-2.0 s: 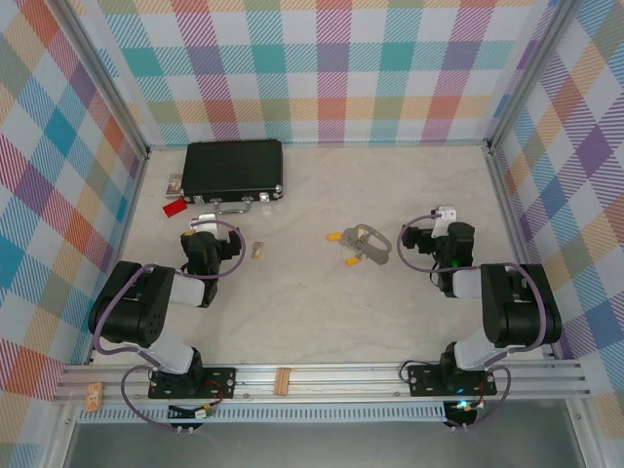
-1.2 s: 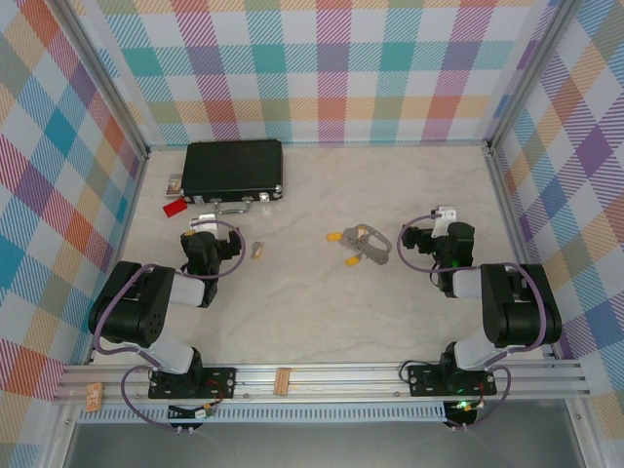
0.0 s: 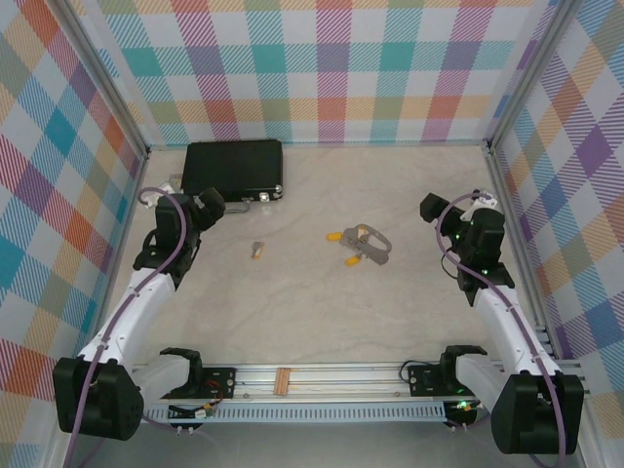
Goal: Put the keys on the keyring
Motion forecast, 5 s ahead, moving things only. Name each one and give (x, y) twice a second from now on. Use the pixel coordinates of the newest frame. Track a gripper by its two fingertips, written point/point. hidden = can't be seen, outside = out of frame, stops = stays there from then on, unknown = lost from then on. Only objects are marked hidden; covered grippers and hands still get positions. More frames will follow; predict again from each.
robot's left gripper: (182, 218)/(210, 197) (216, 242)/(245, 226) (240, 253)/(271, 243) (256, 247)/(288, 241) (271, 250)/(303, 248) (277, 249)/(308, 249) (312, 255)/(330, 260) (357, 258)/(366, 260) stops
robot's right gripper: (431, 196)/(458, 211) (388, 204)/(412, 213) (361, 226)/(388, 229) (364, 231)/(391, 235) (353, 237)/(379, 243) (344, 252)/(370, 259) (364, 233)/(393, 241) (396, 237)/(425, 251) stops

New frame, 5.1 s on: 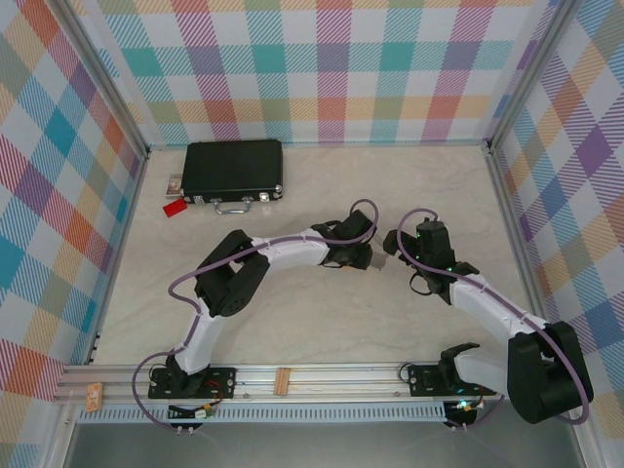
metal keyring holder with yellow-tagged keys: (363, 245) (360, 241) (359, 230) (355, 227) (338, 238) (320, 248) (314, 252) (322, 246) (321, 247) (321, 254) (319, 254)
robot's left gripper: (359, 257)/(365, 258) (362, 256)/(362, 256) (359, 221)/(359, 221) (354, 215)/(354, 215) (332, 215)/(332, 215) (306, 234)/(306, 234) (322, 234)/(322, 234) (327, 233)/(327, 233) (326, 234)/(327, 234) (314, 239)/(326, 233) (299, 222)/(307, 219)
robot's right gripper: (392, 239)/(421, 253) (392, 239)/(421, 253) (395, 236)/(423, 250) (394, 235)/(422, 248) (377, 235)/(403, 242) (372, 237)/(398, 242) (371, 238)/(398, 243) (372, 239)/(398, 245) (371, 241)/(397, 247) (368, 242)/(395, 247) (344, 243)/(350, 244)

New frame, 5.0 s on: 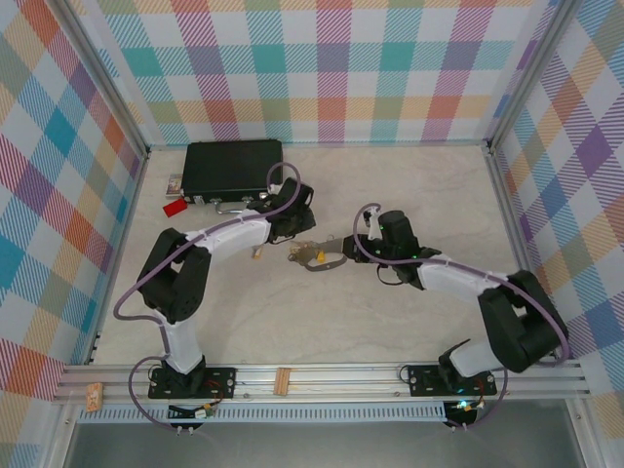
metal keyring holder with yellow-tagged keys: (319, 254) (319, 254) (324, 257) (329, 261) (331, 263) (330, 258) (326, 234) stops
robot's left gripper: (299, 222)/(307, 219) (297, 240)/(303, 238) (304, 268)/(311, 266) (304, 267)/(314, 265) (283, 258)/(298, 254) (281, 259)/(296, 255) (280, 241)/(297, 239) (288, 216)/(306, 221) (289, 206)/(302, 212) (302, 211)/(310, 218) (313, 216)/(319, 222)
robot's right gripper: (344, 244)/(350, 244) (339, 253)/(339, 253) (341, 243)/(344, 244) (340, 242)/(348, 243) (330, 239)/(337, 238) (334, 241)/(334, 241) (332, 222)/(332, 222) (330, 218)/(330, 218) (326, 216)/(326, 216) stops

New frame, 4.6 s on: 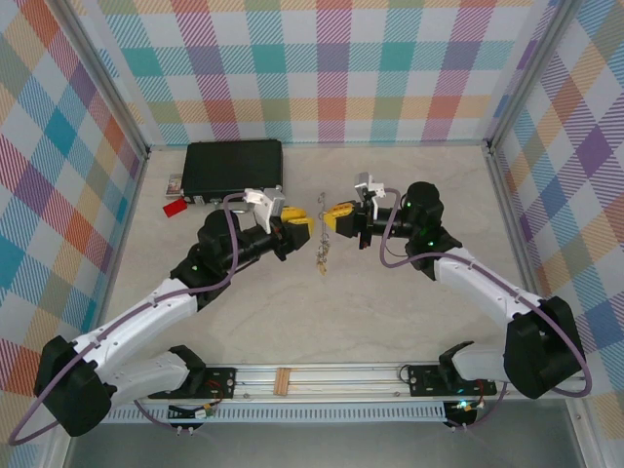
metal keyring holder with yellow-tagged keys: (323, 231) (323, 231) (323, 232) (323, 232) (321, 230) (318, 229) (315, 229) (311, 228) (314, 231) (324, 240) (326, 245)
robot's left gripper: (304, 212)/(313, 220) (313, 214)/(318, 220) (321, 216)/(321, 217) (321, 216)/(321, 216) (320, 213)/(320, 213) (314, 211)/(314, 211) (310, 216)/(310, 216) (309, 217)/(309, 217) (315, 220)/(315, 220) (319, 224)/(319, 224) (321, 229)/(321, 229)
robot's right gripper: (325, 217)/(325, 217) (323, 218)/(323, 218) (325, 218)/(325, 218) (325, 221)/(327, 211) (345, 210)/(352, 203) (343, 213)/(350, 205) (341, 217)/(347, 210) (340, 218)/(346, 211) (339, 219)/(346, 212) (340, 223)/(343, 216) (329, 235)/(331, 229)

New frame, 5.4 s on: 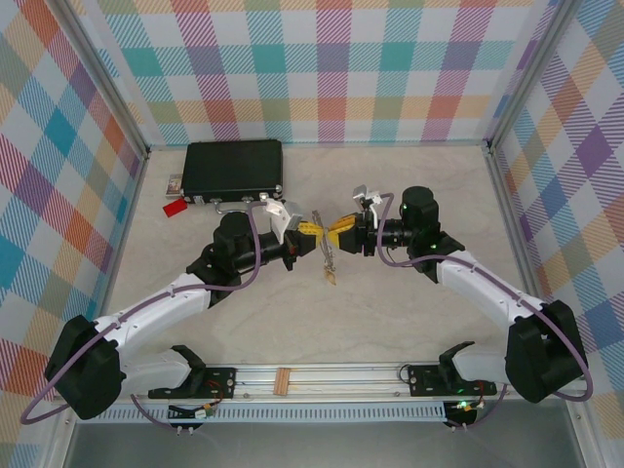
metal keyring holder with yellow-tagged keys: (325, 245) (329, 249) (334, 243) (339, 233) (344, 227) (344, 227) (336, 233) (326, 237) (325, 236) stops
robot's left gripper: (323, 231)/(323, 231) (325, 232)/(325, 232) (298, 206)/(307, 214) (296, 205)/(305, 213) (298, 207)/(307, 214) (300, 209)/(308, 216) (309, 212)/(316, 218) (315, 207)/(318, 213) (321, 211)/(322, 214) (323, 211)/(324, 214) (325, 215)/(325, 215)
robot's right gripper: (328, 236)/(329, 231) (327, 235)/(327, 235) (332, 229)/(332, 229) (340, 221)/(340, 221) (345, 217)/(346, 217) (346, 217)/(346, 217) (340, 220)/(340, 220) (332, 217)/(332, 217) stops

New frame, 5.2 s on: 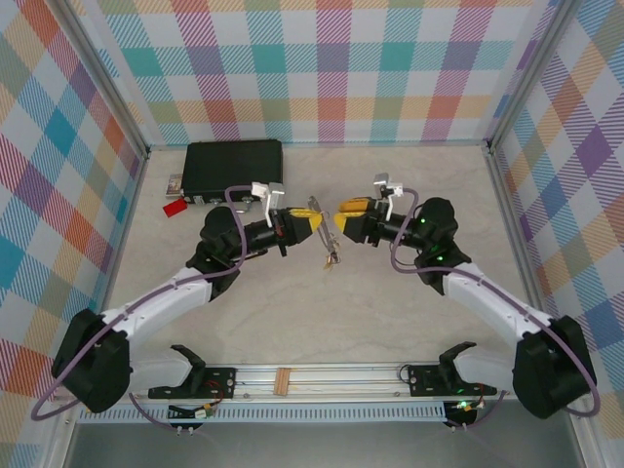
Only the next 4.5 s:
metal keyring holder with yellow-tagged keys: (324, 230) (321, 236) (318, 233) (311, 238) (302, 240) (295, 238) (308, 236) (311, 242) (315, 247) (325, 246)
robot's left gripper: (321, 217)/(321, 217) (315, 221)/(315, 221) (314, 216)/(315, 216) (309, 223)/(309, 223) (304, 225)/(304, 225) (299, 223)/(299, 223) (300, 223)/(300, 223) (308, 220)/(308, 220) (318, 227)/(318, 227) (319, 227)/(319, 227)
robot's right gripper: (335, 216)/(339, 207) (342, 218)/(347, 210) (337, 223)/(342, 216) (336, 228)/(341, 221) (335, 228)/(340, 221) (334, 228)/(339, 221) (334, 229)/(339, 222) (328, 235)/(333, 228) (314, 250)/(320, 242) (321, 241)/(330, 233)

